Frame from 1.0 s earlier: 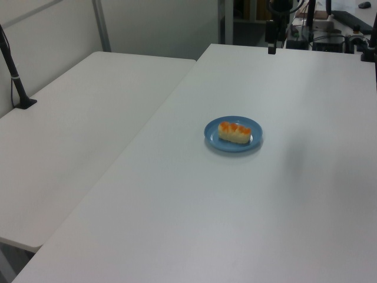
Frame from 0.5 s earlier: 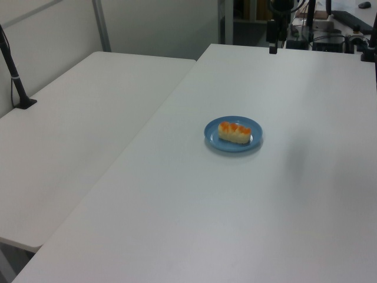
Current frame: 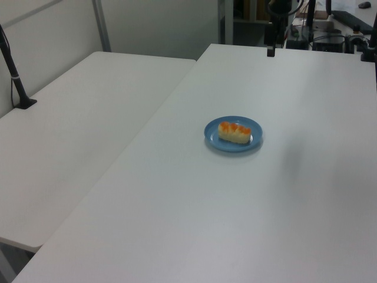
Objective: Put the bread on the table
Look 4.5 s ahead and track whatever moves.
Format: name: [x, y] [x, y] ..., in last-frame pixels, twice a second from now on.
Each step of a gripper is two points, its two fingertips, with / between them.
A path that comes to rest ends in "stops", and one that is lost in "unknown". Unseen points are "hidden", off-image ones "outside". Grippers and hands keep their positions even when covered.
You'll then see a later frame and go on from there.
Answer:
bread loaf with orange top: [234, 133] [234, 133] [234, 133] [234, 133] [234, 133] [231, 126] [229, 150] [227, 169] stops
gripper: [281, 44]/[273, 56] [261, 69]/[253, 82] [243, 105]/[233, 118] [239, 122]/[230, 136] [235, 132]/[231, 138] [232, 120]/[229, 126] [229, 146]/[226, 153] [227, 164]/[224, 175] [233, 126]/[225, 145] [274, 45]/[266, 58]

